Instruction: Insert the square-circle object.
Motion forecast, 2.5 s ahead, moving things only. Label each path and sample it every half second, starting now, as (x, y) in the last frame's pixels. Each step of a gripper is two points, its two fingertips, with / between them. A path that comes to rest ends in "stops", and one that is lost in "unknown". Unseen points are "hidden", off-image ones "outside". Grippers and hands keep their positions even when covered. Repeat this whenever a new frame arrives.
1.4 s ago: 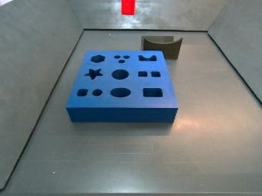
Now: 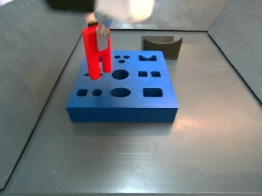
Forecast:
red square-circle peg: (97, 50) (95, 61) (92, 66) (86, 70) stops
white robot gripper: (102, 49)/(95, 43) (97, 60)/(93, 54) (91, 66)/(92, 59) (83, 69)/(87, 63) (82, 71)/(87, 64) (81, 71)/(87, 65)

